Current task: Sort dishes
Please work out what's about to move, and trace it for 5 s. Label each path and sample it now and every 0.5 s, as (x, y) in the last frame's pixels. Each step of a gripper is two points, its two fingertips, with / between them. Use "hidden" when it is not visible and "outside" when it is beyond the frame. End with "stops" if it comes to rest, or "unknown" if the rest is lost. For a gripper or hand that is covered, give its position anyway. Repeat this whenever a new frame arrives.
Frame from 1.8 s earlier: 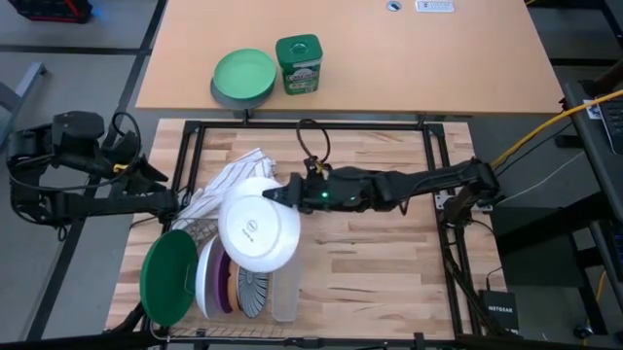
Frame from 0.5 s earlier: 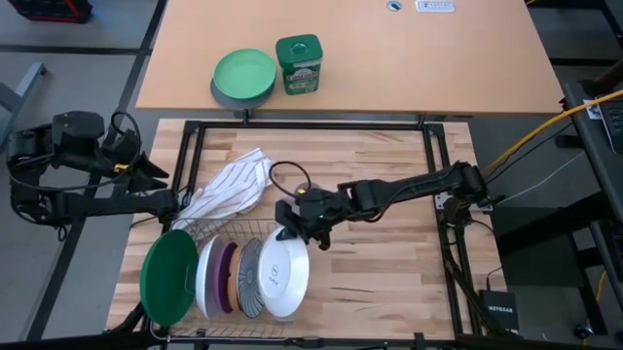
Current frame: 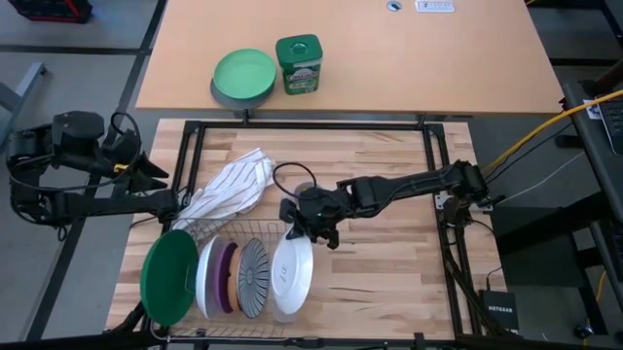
white plate with orange patterned face: (292, 271) (318, 272) (329, 265) (319, 253) (301, 252) (276, 249) (259, 250) (260, 252) (261, 250) stops
wire dish rack: (226, 282) (262, 284) (284, 285) stops
large dark green plate: (169, 278) (203, 288) (223, 294) stops
plain white plate: (209, 277) (244, 282) (264, 285) stops
purple plate: (226, 278) (259, 281) (279, 283) (276, 283) stops
small tan plate: (237, 278) (271, 280) (291, 281) stops
gray striped plate: (253, 278) (286, 279) (306, 280) (303, 280) stops
clear plastic container: (286, 282) (320, 280) (341, 279) (338, 278) stops
robot's left gripper: (170, 177)/(169, 186) (170, 177)/(169, 186) (170, 177)/(169, 186) (170, 177)/(169, 186) (170, 177)/(169, 186) (170, 177)/(169, 186) (170, 177)/(169, 186) (187, 169)/(186, 179) (233, 191)/(228, 198) (252, 207)/(245, 212) (258, 198)/(250, 203)
robot's right gripper: (289, 242)/(290, 242) (312, 247)/(313, 247) (328, 232)/(329, 232) (309, 217)/(310, 218) (307, 221)/(308, 221) (284, 199)/(284, 200) (263, 213)/(263, 214) (260, 219)/(261, 220) stops

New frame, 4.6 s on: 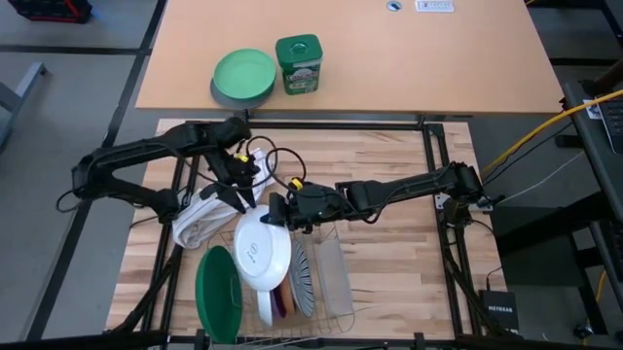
white plate with orange patterned face: (263, 248) (260, 247) (257, 246) (254, 245) (254, 246) (258, 241) (258, 241) (245, 251) (236, 267) (232, 275) (245, 273)
robot's left gripper: (254, 208)/(245, 213) (259, 195)/(251, 200) (255, 198)/(246, 202) (251, 204)/(242, 206) (246, 218)/(237, 220) (240, 220)/(239, 220) (240, 220)/(240, 220) (227, 222)/(227, 222) (217, 239)/(217, 239) (212, 247)/(212, 247) (231, 247)/(231, 247)
robot's right gripper: (261, 218)/(262, 218) (261, 223)/(262, 223) (258, 219)/(258, 219) (255, 215)/(256, 215) (254, 213)/(255, 213) (252, 214)/(253, 215) (248, 213)/(251, 214) (245, 228)/(246, 229) (263, 257)/(263, 258) (283, 279)/(283, 282) (275, 284)/(276, 286)

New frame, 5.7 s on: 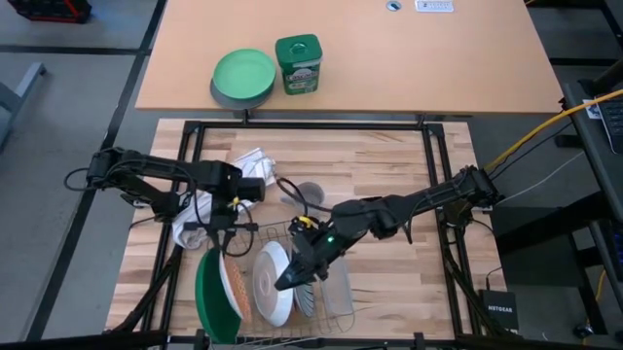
robot's left gripper: (220, 261)/(220, 261) (223, 260)/(223, 260) (220, 267)/(219, 267) (222, 272)/(221, 272) (231, 274)/(230, 274) (238, 273)/(228, 275) (233, 271)/(222, 274) (230, 271)/(219, 273) (238, 271)/(228, 274) (271, 244)/(262, 250) (286, 244)/(278, 250)
robot's right gripper: (275, 287)/(277, 288) (274, 280)/(277, 281) (267, 263)/(270, 264) (267, 261)/(269, 262) (267, 262)/(270, 263) (267, 262)/(270, 263) (270, 263)/(273, 263) (278, 261)/(282, 261) (277, 259)/(281, 259) (275, 250)/(279, 250) (278, 237)/(281, 237)

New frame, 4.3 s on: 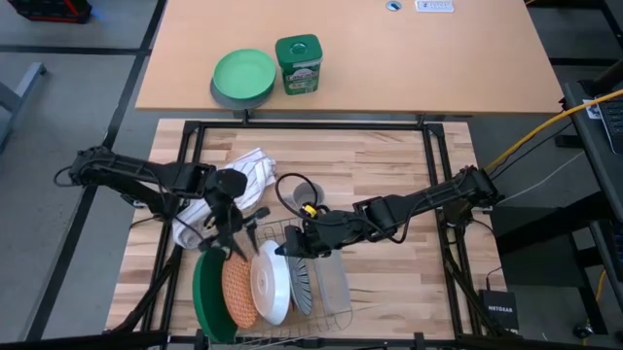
plain white plate: (271, 283) (270, 283) (270, 283) (270, 283) (258, 285) stops
robot's left gripper: (256, 258)/(246, 263) (279, 243)/(271, 250) (290, 243)/(282, 250) (290, 245)/(283, 251) (273, 248)/(265, 254) (262, 241)/(254, 248) (209, 211)/(201, 220) (170, 205)/(162, 215) (206, 201)/(200, 210) (227, 205)/(222, 213) (231, 206)/(226, 214)
robot's right gripper: (276, 252)/(279, 252) (277, 240)/(280, 240) (278, 237)/(281, 237) (278, 237)/(281, 237) (278, 238)/(282, 238) (281, 235)/(284, 234) (324, 212)/(325, 208) (378, 168)/(381, 163) (376, 178)/(379, 173) (367, 196)/(369, 193) (379, 197)/(379, 194)

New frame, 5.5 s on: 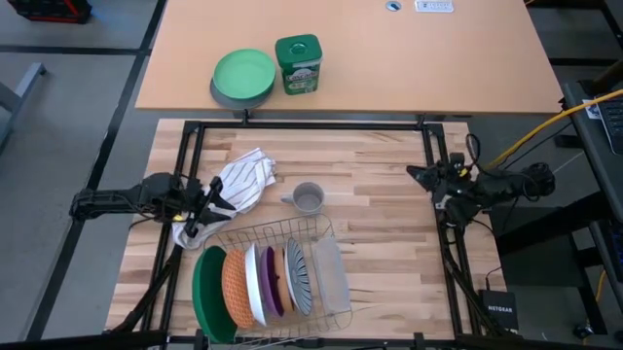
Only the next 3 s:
robot's right gripper: (405, 171)/(406, 169) (385, 206)/(384, 204) (382, 209)/(381, 206) (381, 197)/(381, 192) stops

